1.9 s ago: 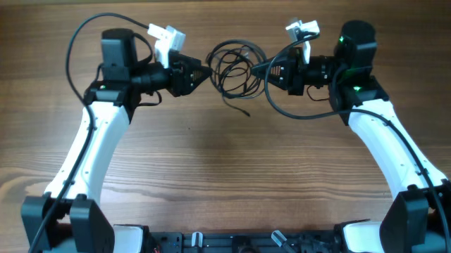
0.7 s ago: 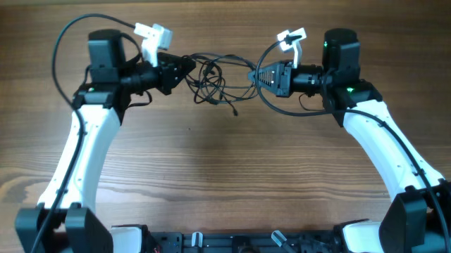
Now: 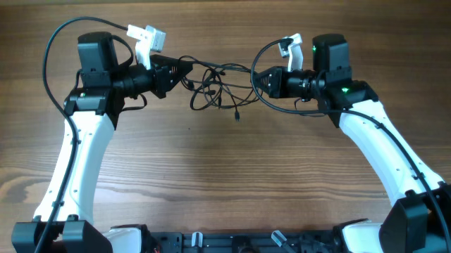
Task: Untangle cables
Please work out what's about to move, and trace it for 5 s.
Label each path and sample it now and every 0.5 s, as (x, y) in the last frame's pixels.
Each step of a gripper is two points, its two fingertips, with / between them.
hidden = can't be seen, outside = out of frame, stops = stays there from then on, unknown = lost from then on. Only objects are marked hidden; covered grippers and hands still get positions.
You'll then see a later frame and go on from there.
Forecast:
tangled black cables: (216, 84) (170, 72) (184, 75) (201, 81) (211, 86) (219, 90) stops
robot's left gripper: (188, 64)/(188, 65) (159, 54)/(159, 55) (163, 55)/(163, 55) (187, 60)/(187, 60) (205, 67)/(205, 67) stops
robot's right gripper: (256, 80)/(256, 80) (278, 73)/(299, 79) (251, 92)/(262, 89) (229, 96)/(235, 90) (230, 87)/(240, 80) (231, 85)/(240, 80) (217, 92)/(224, 86) (213, 96)/(222, 89) (211, 101)/(220, 95) (211, 101)/(220, 96) (219, 96)/(219, 96)

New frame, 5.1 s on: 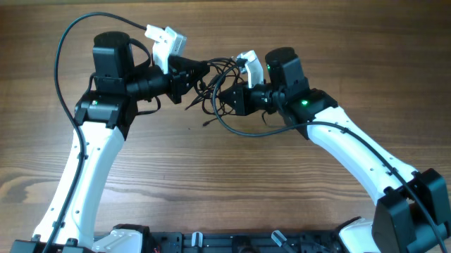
tangled black cables: (220, 86) (221, 87) (219, 86) (218, 85) (221, 86) (224, 86) (227, 83) (217, 74) (211, 73) (204, 73) (200, 85)
robot's left gripper: (208, 67)/(208, 67) (209, 67)/(209, 67) (206, 62)/(206, 62) (207, 63)/(207, 63) (210, 64)/(210, 64) (210, 65)/(211, 65) (205, 62)/(205, 62) (180, 56)/(180, 56) (165, 56)/(165, 56) (157, 53)/(157, 54) (186, 59)/(186, 59)
robot's right gripper: (222, 97)/(222, 96) (246, 95)/(247, 95) (273, 89)/(276, 90) (251, 89)/(265, 87) (232, 95)/(247, 92) (239, 95)/(242, 94) (264, 95)/(264, 95) (286, 88)/(286, 88) (292, 84)/(292, 84) (286, 83)/(299, 86) (277, 87)/(283, 83)

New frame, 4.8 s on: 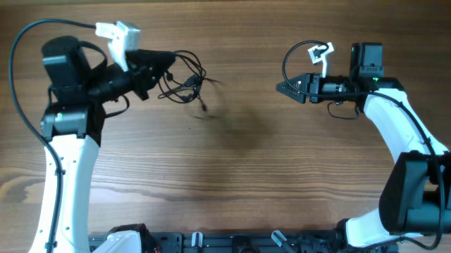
tangled black cables: (185, 79) (223, 96) (221, 93) (218, 90) (216, 85) (216, 80) (223, 79) (222, 79) (205, 81) (196, 85) (216, 102)
robot's left gripper: (173, 56)/(173, 56) (206, 62)/(207, 63) (209, 63)/(210, 63) (209, 62)/(209, 62) (214, 63)/(214, 63) (203, 56)/(203, 56) (206, 63)/(206, 63) (196, 66)/(196, 66) (155, 62)/(155, 62) (160, 63)/(161, 63) (197, 68)/(197, 68)
robot's right gripper: (278, 87)/(286, 85) (256, 99)/(260, 92) (224, 108)/(231, 100) (216, 104)/(224, 99) (221, 95)/(221, 95) (228, 90)/(229, 90) (231, 76)/(231, 76) (268, 48)/(269, 48) (317, 46)/(318, 46) (319, 61)/(336, 69) (289, 77)/(307, 78)

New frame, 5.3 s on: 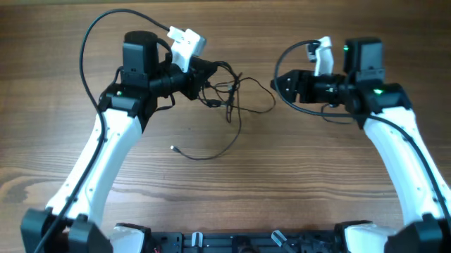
robot's right gripper: (270, 84)/(285, 84) (252, 88)/(264, 87) (250, 80)/(263, 81) (255, 75)/(271, 79) (258, 79)/(273, 91) (249, 82)/(263, 100) (251, 81)/(263, 99) (260, 84)/(265, 92) (252, 79)/(269, 96) (256, 86)/(280, 89) (267, 94)/(291, 90)

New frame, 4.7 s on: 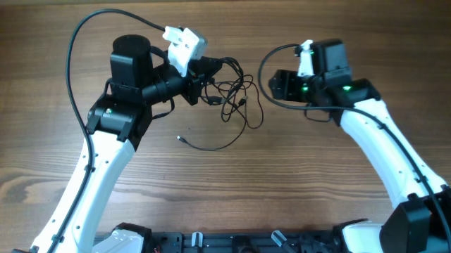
tangled black cables: (230, 97) (230, 97) (229, 95) (229, 93) (229, 87) (214, 74) (203, 66) (195, 74) (195, 81) (205, 86) (214, 91)
robot's left gripper: (220, 63)/(220, 63) (219, 63)/(220, 63) (220, 62)/(221, 63) (219, 62)/(220, 62) (214, 58)/(215, 58) (172, 41)/(172, 41) (146, 36)/(147, 36) (145, 37)/(145, 37) (156, 46)/(156, 47) (184, 56)/(185, 57) (190, 57)/(190, 57)
robot's right gripper: (271, 83)/(295, 85) (264, 100)/(286, 93) (256, 97)/(274, 83) (254, 83)/(256, 80) (292, 70)/(292, 70) (351, 74)/(352, 74) (358, 85)/(358, 86) (343, 91)/(343, 91) (286, 89)/(306, 94) (259, 78)/(266, 75) (231, 94)/(233, 84)

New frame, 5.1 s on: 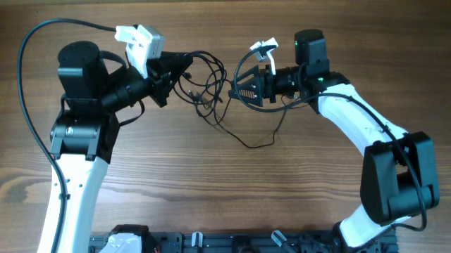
tangled black cables: (216, 92) (215, 85) (215, 79) (214, 73) (224, 82) (242, 101) stops
robot's left gripper: (190, 57)/(190, 57) (197, 58)/(197, 59) (188, 49)/(188, 49) (158, 39)/(158, 39) (138, 34)/(154, 42) (129, 34)/(162, 50) (174, 55)/(197, 65) (188, 82)/(211, 91) (188, 101)/(209, 119) (204, 108)/(220, 130) (221, 107)/(231, 131)
robot's right gripper: (230, 94)/(232, 85) (224, 90)/(225, 89) (256, 86)/(256, 86) (299, 85)/(299, 85) (311, 85)/(311, 86) (320, 86)/(321, 86) (309, 82)/(309, 82) (306, 83)/(306, 83) (306, 83)/(306, 83) (304, 85)/(304, 85) (302, 88)/(302, 89)

